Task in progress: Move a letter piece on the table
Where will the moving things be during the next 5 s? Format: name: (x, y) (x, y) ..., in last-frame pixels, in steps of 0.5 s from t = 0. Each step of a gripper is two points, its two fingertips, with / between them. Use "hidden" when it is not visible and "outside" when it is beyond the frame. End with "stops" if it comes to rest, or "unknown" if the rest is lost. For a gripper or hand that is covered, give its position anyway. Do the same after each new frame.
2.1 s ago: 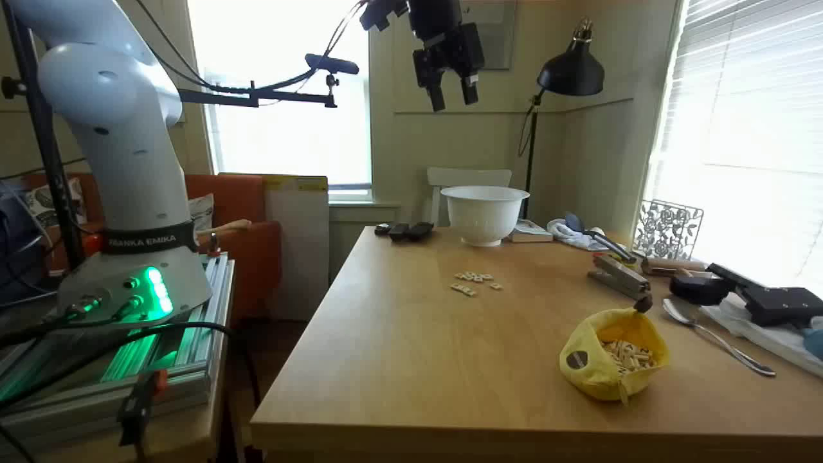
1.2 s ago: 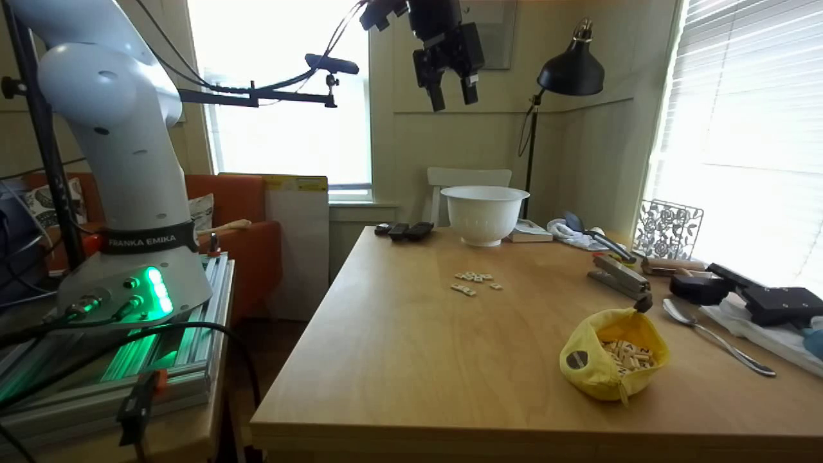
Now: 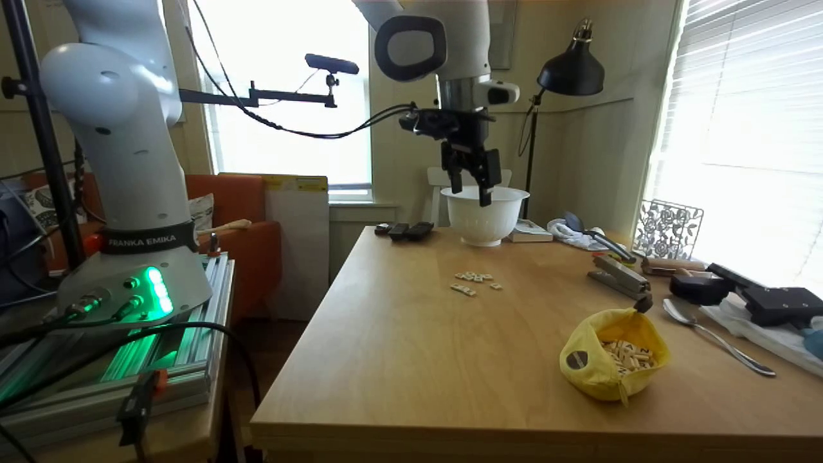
cream letter tile: (495, 287) (495, 287) (495, 287) (495, 287) (495, 287) (495, 287) (495, 287) (496, 287) (495, 289) (486, 294) (477, 296)
gripper: (485, 205)/(459, 193) (493, 229)/(466, 216) (494, 237)/(468, 224) (495, 243)/(468, 230) (497, 264)/(477, 252) (497, 274)/(491, 270) (495, 280)/(495, 280) (498, 284)/(498, 284) (498, 287)/(498, 287) (489, 292)/(489, 292) (478, 295)/(477, 295)

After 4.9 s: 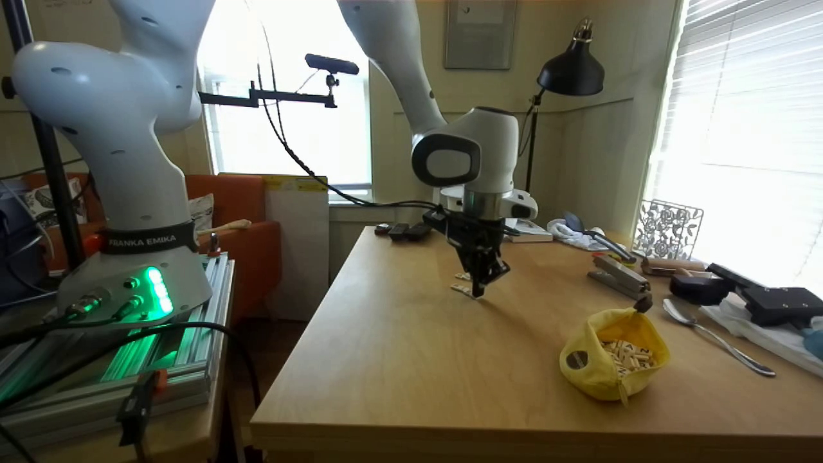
gripper: (478, 295)/(478, 295) (477, 296)/(476, 296) (475, 294)/(475, 293) (475, 293)/(475, 293) (476, 292)/(472, 289) (483, 290)/(463, 278) (487, 284)/(459, 269) (479, 285)/(466, 277) (475, 285)/(475, 285) (477, 291)/(477, 290) (478, 291)/(478, 291)

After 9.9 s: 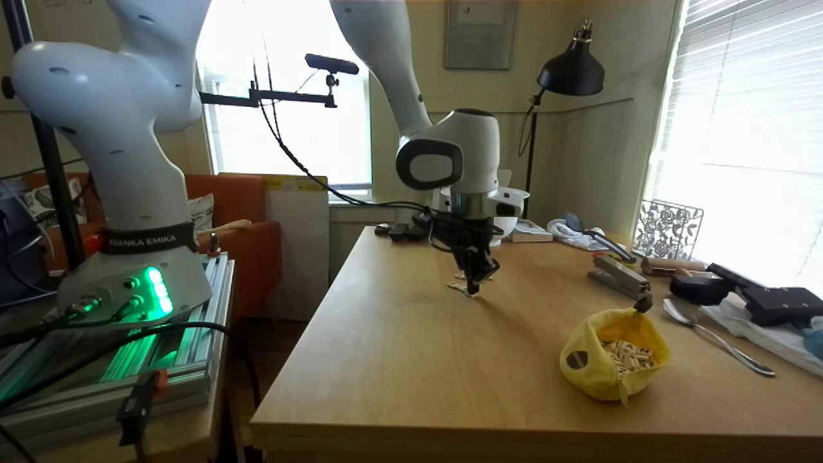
gripper: (474, 292)/(473, 291) (475, 292)/(475, 291) (475, 292)/(475, 291) (475, 292)/(475, 291) (475, 292)/(475, 291) (475, 292)/(475, 291) (474, 291)/(474, 291) (474, 290)/(473, 290) (471, 285)/(471, 285) (472, 280)/(472, 280) (472, 272)/(463, 266)

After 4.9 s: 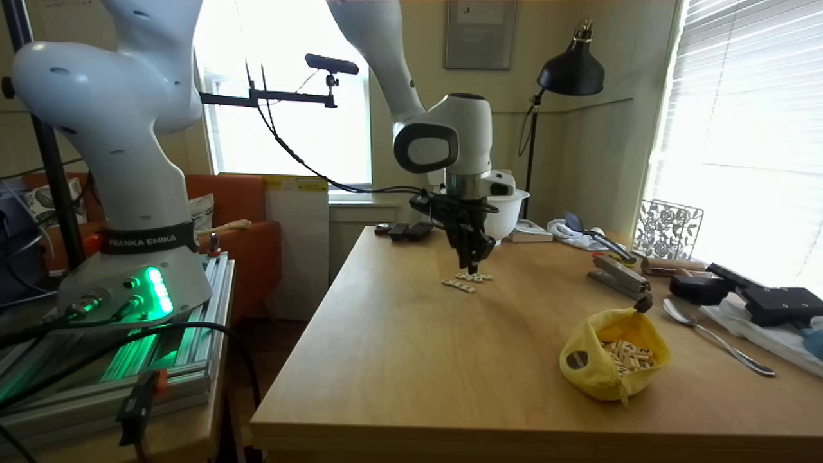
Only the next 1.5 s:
gripper: (473, 272)/(465, 268) (473, 263)/(451, 251) (472, 253)/(443, 241) (471, 250)/(442, 238)

